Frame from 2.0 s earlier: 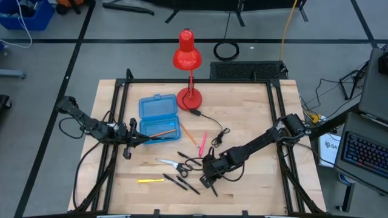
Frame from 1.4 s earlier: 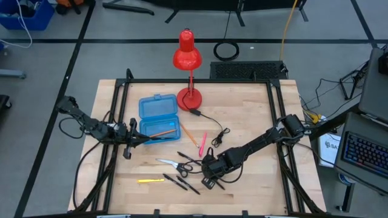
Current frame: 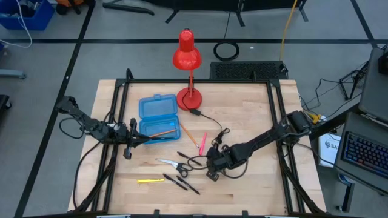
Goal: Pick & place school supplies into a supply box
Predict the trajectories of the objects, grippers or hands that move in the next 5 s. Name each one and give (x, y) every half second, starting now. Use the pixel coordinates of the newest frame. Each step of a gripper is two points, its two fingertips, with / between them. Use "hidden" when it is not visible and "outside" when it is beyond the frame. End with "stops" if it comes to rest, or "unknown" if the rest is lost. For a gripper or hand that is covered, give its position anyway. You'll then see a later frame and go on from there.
robot's right gripper: (214, 163)/(214, 163) (213, 160)/(213, 160) (212, 165)/(212, 165) (213, 166)/(214, 164) (223, 160)/(225, 156) (223, 160)/(226, 156) (223, 162)/(226, 158) (224, 160)/(224, 160) (221, 161)/(221, 160) (217, 160)/(217, 160) (221, 152)/(221, 152)

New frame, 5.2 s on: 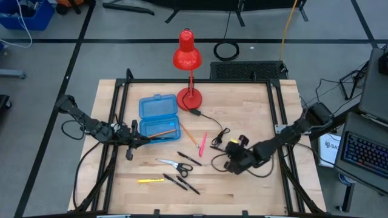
black pen: (223, 151) (223, 151) (223, 151) (223, 151) (223, 149) (223, 151) (222, 150) (218, 148) (208, 145) (199, 139) (187, 132)
robot's left gripper: (151, 140)/(151, 141) (151, 139)/(151, 141) (151, 138)/(151, 140) (151, 137)/(151, 138) (150, 128)/(150, 129) (149, 123)/(149, 125) stops
robot's right gripper: (225, 151)/(225, 151) (229, 154)/(231, 149) (230, 154)/(232, 148) (230, 156)/(232, 150) (230, 153)/(231, 150) (228, 154)/(229, 154) (226, 153)/(226, 152) (223, 149)/(223, 148) (212, 147)/(212, 146) (204, 139)/(204, 138) (191, 133)/(191, 132)

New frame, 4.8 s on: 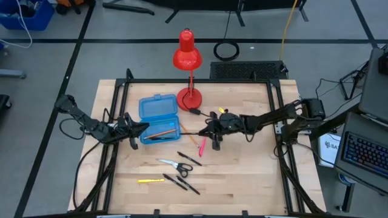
black pen: (194, 134) (176, 130) (169, 127) (165, 127) (160, 128) stops
robot's left gripper: (149, 124)/(149, 125) (148, 123)/(149, 124) (149, 127)/(149, 128) (149, 127)/(150, 129) (150, 128)/(150, 129) (151, 130)/(151, 131) stops
robot's right gripper: (198, 134)/(198, 133) (179, 130)/(179, 129) (173, 126)/(173, 126) (171, 128)/(170, 126) (169, 133)/(168, 127) (171, 144)/(170, 139) (179, 150)/(179, 148) (195, 152)/(195, 151) (199, 160)/(199, 156) (197, 170)/(198, 162) (195, 169)/(197, 161)

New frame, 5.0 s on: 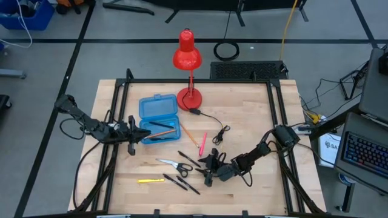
black pen: (189, 159) (189, 159) (189, 159) (188, 160) (187, 163) (188, 164) (188, 164) (191, 159) (189, 149) (181, 139) (176, 133)
robot's right gripper: (195, 169)/(197, 161) (195, 164)/(198, 157) (194, 159)/(197, 152) (196, 164)/(198, 157) (195, 165)/(197, 161) (195, 164)/(196, 160) (194, 161)/(195, 160) (191, 157)/(191, 156) (188, 151)/(188, 150) (179, 141)/(179, 140) (172, 127)/(172, 126)

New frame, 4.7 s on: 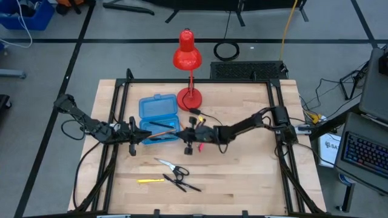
black pen: (178, 134) (174, 132) (171, 130) (170, 130) stops
robot's right gripper: (175, 135)/(175, 134) (171, 126)/(171, 125) (165, 129)/(165, 128) (166, 130)/(166, 129) (165, 130)/(166, 128) (165, 132)/(166, 128) (167, 137)/(168, 133) (172, 137)/(174, 133) (190, 137)/(192, 134) (198, 142)/(200, 140) (203, 138)/(205, 135)

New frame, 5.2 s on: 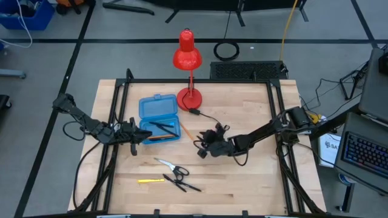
black pen: (167, 131) (167, 131) (167, 131) (167, 131) (165, 132) (165, 132) (165, 132) (165, 132) (165, 132) (165, 132) (160, 134)
robot's right gripper: (197, 135)/(199, 132) (190, 137)/(191, 134) (189, 139)/(191, 136) (188, 143)/(189, 140) (189, 145)/(190, 142) (190, 144)/(191, 142) (187, 142)/(188, 140) (188, 139)/(190, 137) (187, 143)/(192, 137) (188, 145)/(193, 140) (190, 143)/(192, 142)

